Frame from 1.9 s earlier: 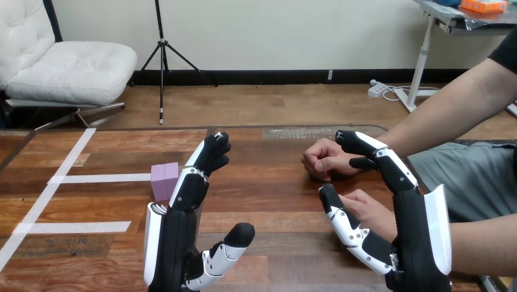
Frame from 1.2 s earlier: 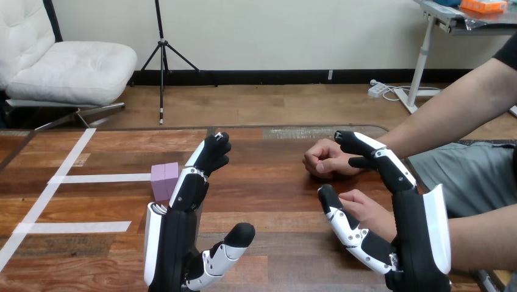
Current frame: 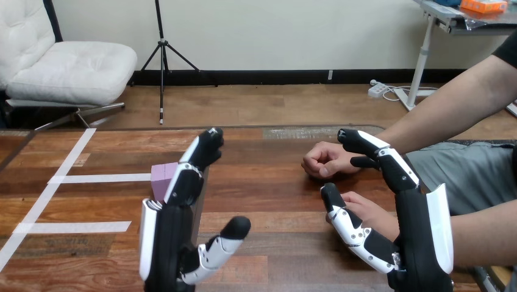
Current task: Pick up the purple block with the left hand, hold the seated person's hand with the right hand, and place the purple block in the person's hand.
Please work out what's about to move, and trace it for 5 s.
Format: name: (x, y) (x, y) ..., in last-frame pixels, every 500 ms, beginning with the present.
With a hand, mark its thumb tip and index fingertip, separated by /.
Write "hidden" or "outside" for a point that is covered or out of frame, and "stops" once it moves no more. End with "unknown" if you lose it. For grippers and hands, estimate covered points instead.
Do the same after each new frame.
left robot hand: (244, 220)/(218, 130) (238, 210)/(211, 123) (224, 199)/(197, 115) (203, 186)/(176, 105) (196, 173)/(168, 95) (192, 163)/(165, 85) (191, 164)/(166, 90) (193, 172)/(172, 104) (192, 177)/(173, 113) (191, 181)/(172, 120) (190, 186)/(170, 128)

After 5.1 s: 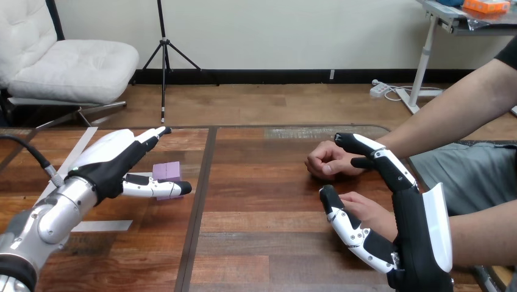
left robot hand: (190, 187)/(170, 130) (193, 187)/(172, 130) (198, 188)/(178, 131) (203, 190)/(182, 134) (207, 196)/(186, 141) (209, 197)/(188, 143) (209, 195)/(188, 143) (208, 194)/(186, 143) (208, 194)/(185, 143) (206, 193)/(182, 144) (203, 192)/(177, 143)

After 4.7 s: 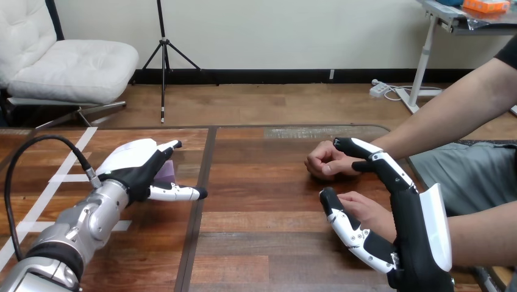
left robot hand: (205, 193)/(180, 144) (202, 191)/(176, 141) (199, 190)/(172, 139) (198, 191)/(173, 141) (197, 192)/(173, 143) (196, 192)/(174, 146) (194, 194)/(173, 149) (192, 196)/(172, 152) (192, 196)/(172, 152) (193, 196)/(173, 149) (192, 194)/(172, 146)
right robot hand: (325, 191)/(334, 142) (324, 192)/(334, 144) (324, 192)/(333, 145) (325, 193)/(333, 146) (325, 193)/(333, 147) (326, 194)/(334, 148) (326, 194)/(333, 149) (326, 194)/(333, 150) (326, 195)/(332, 151) stops

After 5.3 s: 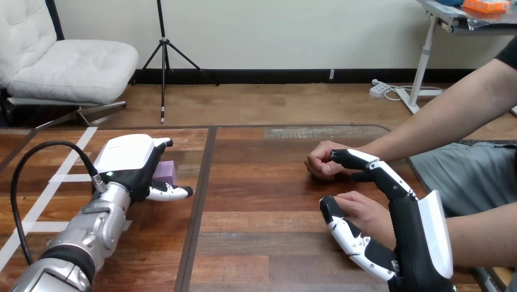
left robot hand: (191, 191)/(171, 144) (187, 191)/(169, 148) (184, 194)/(167, 155) (182, 195)/(169, 158) (182, 196)/(168, 157) (181, 196)/(169, 157) (181, 195)/(169, 155) (183, 193)/(169, 152) (190, 188)/(174, 146) (193, 187)/(177, 142) (190, 193)/(174, 146)

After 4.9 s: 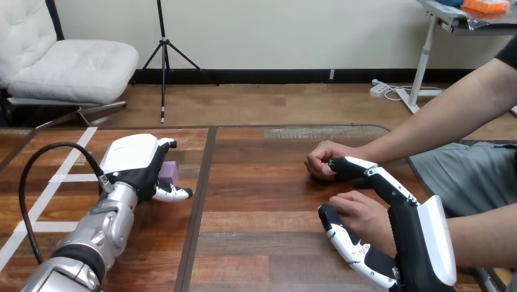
left robot hand: (191, 193)/(175, 145) (187, 196)/(171, 148) (184, 192)/(171, 142) (181, 190)/(173, 139) (177, 189)/(174, 142) (178, 185)/(174, 148) (179, 182)/(174, 152) (180, 182)/(175, 154) (181, 184)/(176, 153) (181, 189)/(176, 151) (185, 192)/(176, 151)

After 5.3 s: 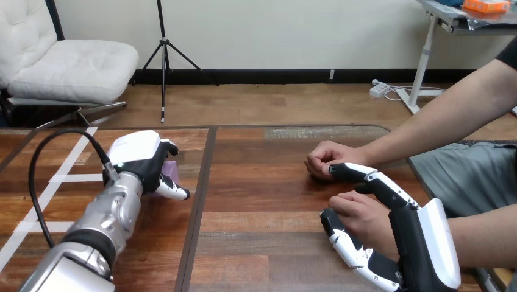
left robot hand: (188, 194)/(175, 152) (187, 195)/(175, 151) (183, 196)/(174, 151) (180, 198)/(174, 152) (179, 199)/(175, 153) (182, 198)/(177, 152) (181, 198)/(177, 152) (178, 200)/(175, 153) stops

